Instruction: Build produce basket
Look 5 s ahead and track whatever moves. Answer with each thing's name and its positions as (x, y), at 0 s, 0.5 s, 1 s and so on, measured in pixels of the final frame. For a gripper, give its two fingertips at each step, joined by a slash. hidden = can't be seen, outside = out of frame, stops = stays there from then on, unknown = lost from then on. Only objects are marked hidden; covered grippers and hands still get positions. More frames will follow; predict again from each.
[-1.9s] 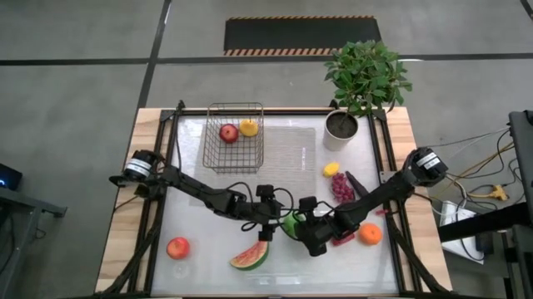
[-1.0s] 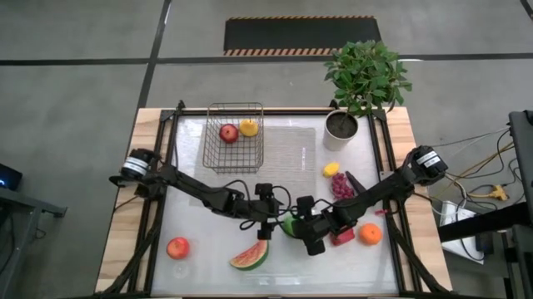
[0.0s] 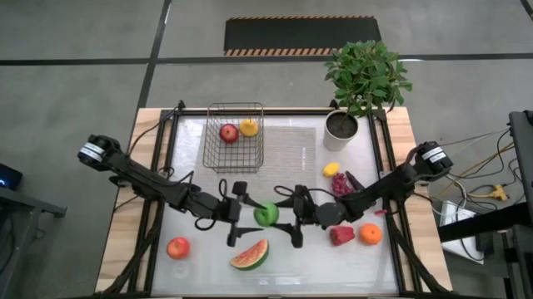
green apple: (266, 214) (265, 214) (265, 213) (262, 225) (253, 213) (246, 191) (247, 194) (250, 199) (252, 195) (257, 203) (267, 215)
robot's left gripper: (267, 209)/(264, 228) (267, 202)/(265, 225) (267, 204)/(265, 224) (266, 206)/(265, 223) (262, 214)/(259, 231) (248, 197)/(249, 212) (244, 194)/(245, 209) (240, 194)/(242, 204) (241, 197)/(242, 204) (243, 196)/(244, 203) (253, 201)/(254, 209)
robot's right gripper: (271, 223)/(273, 207) (270, 222)/(272, 205) (270, 222)/(272, 206) (269, 224)/(272, 204) (274, 232)/(276, 211) (274, 225)/(276, 205) (272, 220)/(276, 201) (252, 205)/(255, 196) (250, 194)/(251, 193) (251, 211)/(251, 211) (268, 212)/(268, 211)

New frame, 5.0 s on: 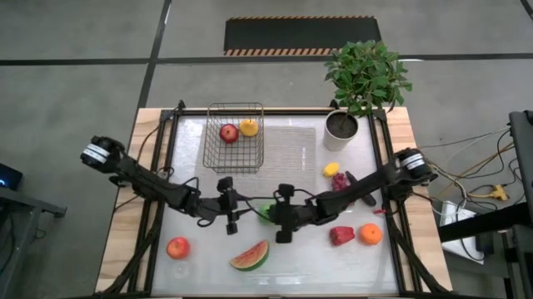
green apple: (267, 215) (262, 210) (264, 209) (265, 209) (267, 202) (268, 195) (269, 187) (267, 185) stops
robot's left gripper: (253, 201)/(254, 209) (258, 205)/(259, 213) (257, 202)/(257, 210) (257, 202)/(258, 210) (251, 197)/(251, 206) (256, 203)/(256, 215) (260, 195)/(263, 207) (264, 183)/(268, 196) (265, 183)/(268, 195) (262, 177)/(266, 190) (260, 175)/(265, 188)
robot's right gripper: (268, 212)/(268, 211) (278, 217)/(279, 209) (265, 217)/(269, 197) (263, 213)/(267, 199) (265, 209)/(269, 196) (276, 193)/(275, 188) (276, 186)/(272, 181) stops

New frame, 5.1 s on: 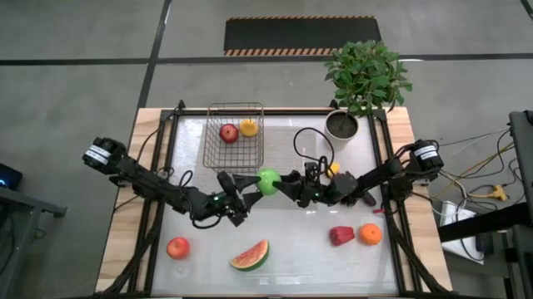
green apple: (268, 181) (268, 182) (267, 179) (266, 177) (256, 167) (246, 157) (236, 147) (241, 147) (246, 147) stops
robot's left gripper: (261, 175)/(265, 188) (261, 177)/(266, 189) (262, 178)/(266, 191) (256, 170)/(264, 188) (240, 146)/(247, 165) (229, 136)/(234, 151) (234, 140)/(238, 154) (239, 141)/(244, 155) (244, 141)/(249, 154) stops
robot's right gripper: (275, 186)/(272, 180) (274, 186)/(272, 181) (274, 187)/(271, 179) (275, 189)/(276, 177) (291, 195)/(294, 178) (293, 211)/(296, 191) stops

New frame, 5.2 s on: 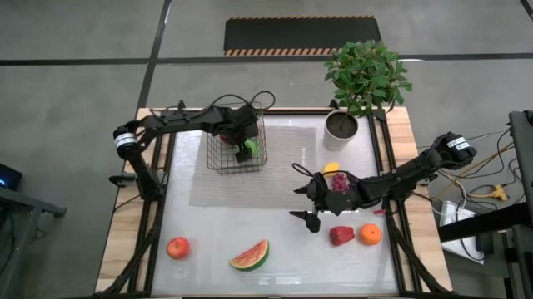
robot's left gripper: (245, 137)/(249, 153) (259, 153)/(259, 175) (254, 171)/(252, 196) (248, 167)/(247, 192) stops
robot's right gripper: (290, 212)/(293, 193) (289, 210)/(293, 192) (289, 190)/(300, 180) (318, 174)/(334, 165) (324, 184)/(328, 166) (332, 176)/(333, 159) (329, 174)/(329, 158) (328, 172)/(329, 162) (320, 169)/(320, 168) (325, 173)/(326, 167) (329, 175)/(330, 160)

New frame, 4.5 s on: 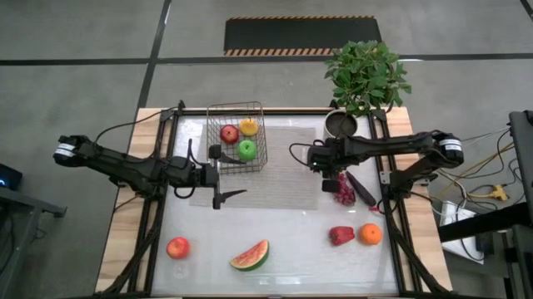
yellow lemon: hidden hidden hidden hidden (297, 179) (276, 188) (260, 195) (261, 197) (261, 198) (258, 189) (249, 170)
robot's left gripper: (246, 164)/(247, 189) (246, 165)/(246, 189) (246, 165)/(246, 189) (246, 164)/(247, 189) (246, 165)/(247, 190) (262, 177)/(260, 202) (266, 188)/(262, 212) (264, 193)/(262, 206) (263, 194)/(263, 201) (263, 191)/(263, 197) (243, 154)/(246, 159)
robot's right gripper: (325, 173)/(326, 167) (329, 175)/(330, 160) (330, 174)/(331, 162) (326, 173)/(327, 167) (298, 185)/(298, 178) (267, 196)/(267, 188) (263, 198)/(262, 190) (263, 202)/(262, 194) (263, 203)/(262, 192) (263, 206)/(262, 187) (278, 192)/(280, 172)

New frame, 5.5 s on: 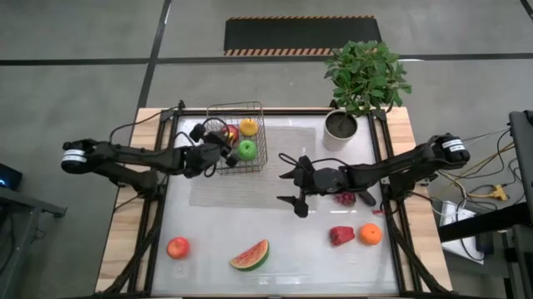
yellow lemon: (229, 140) (230, 151) (231, 158) stops
red bell pepper: (341, 235) (341, 235) (341, 235) (341, 235) (341, 235) (341, 235) (341, 235) (341, 235) (341, 235) (336, 230) (325, 220)
robot's left gripper: (228, 132)/(232, 135) (231, 136)/(236, 140) (230, 135)/(237, 140) (235, 137)/(242, 144) (240, 144)/(246, 152) stops
robot's right gripper: (277, 196)/(279, 178) (276, 197)/(279, 179) (276, 198)/(279, 181) (287, 202)/(293, 189) (299, 218)/(307, 205) (324, 224)/(338, 213) (330, 234)/(346, 225) (334, 240)/(350, 230) (336, 241)/(351, 231) (340, 239)/(347, 234) (337, 234)/(342, 230)

